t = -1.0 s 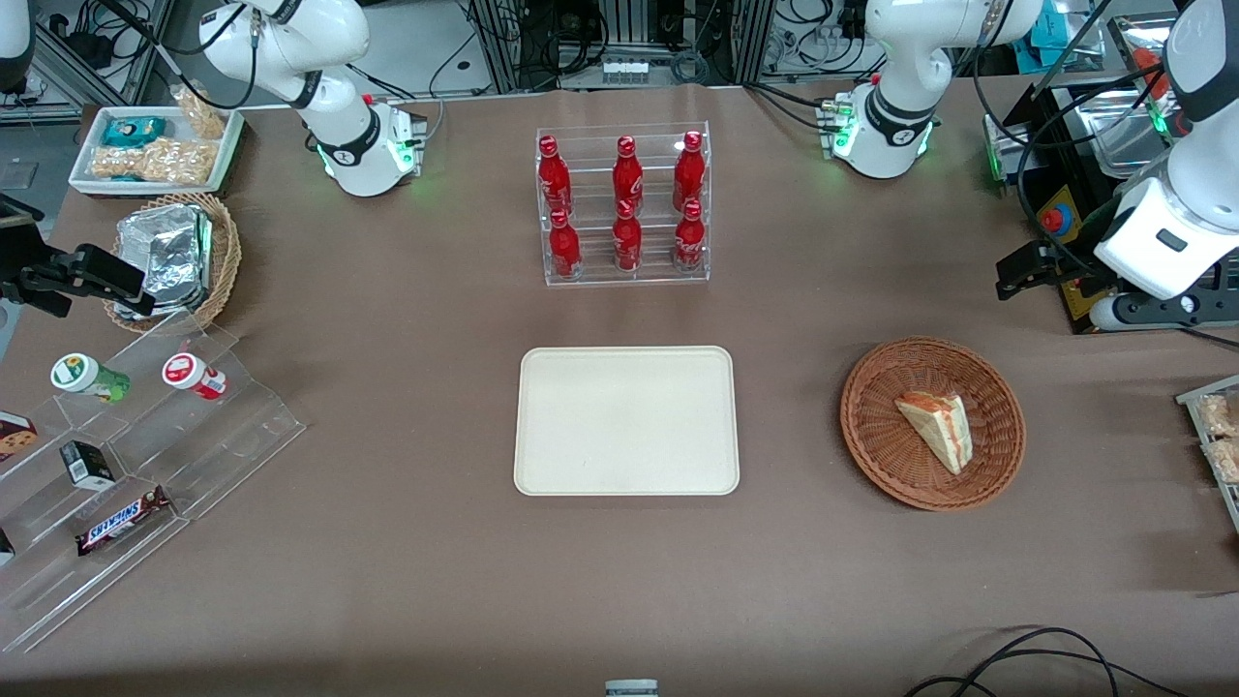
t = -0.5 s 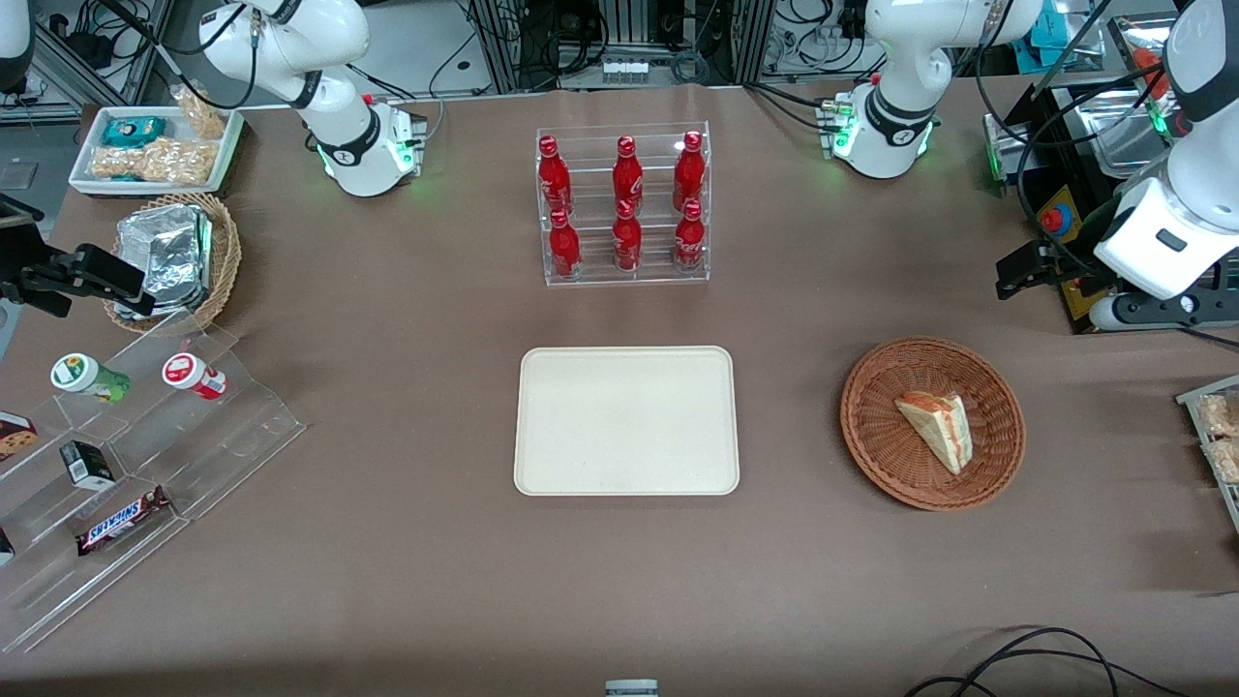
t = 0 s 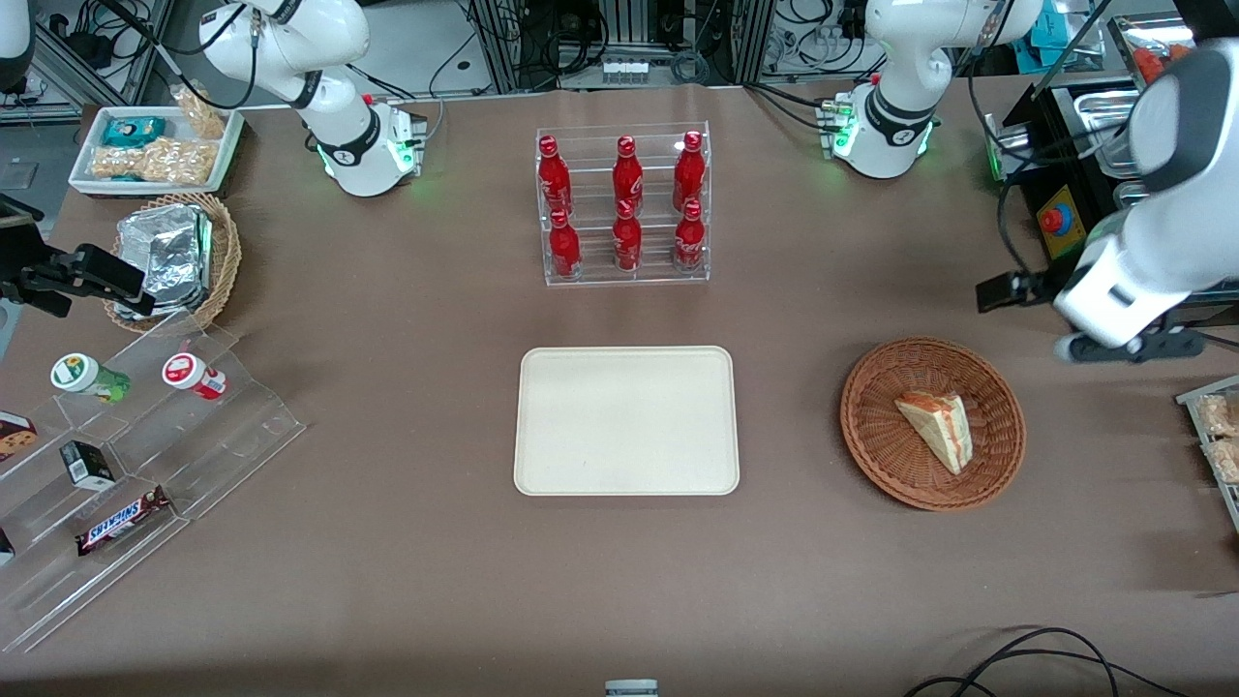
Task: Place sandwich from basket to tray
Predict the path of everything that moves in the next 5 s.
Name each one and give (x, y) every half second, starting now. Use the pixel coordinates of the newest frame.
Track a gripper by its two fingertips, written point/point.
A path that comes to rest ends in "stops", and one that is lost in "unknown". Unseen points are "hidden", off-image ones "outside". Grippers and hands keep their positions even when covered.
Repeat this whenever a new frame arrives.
triangular sandwich: (937, 428) (937, 428) (937, 428) (940, 414) (922, 394) (764, 404) (640, 424) (618, 426) stops
gripper: (983, 305)/(1053, 301) (944, 387)/(1005, 380) (933, 430)/(970, 394) (931, 426)/(945, 407) (929, 387)/(941, 374) (758, 383)/(768, 379) (637, 401)/(645, 400) (616, 407)/(630, 405) (610, 373)/(666, 361) (745, 353)/(806, 326) (897, 318)/(962, 297)

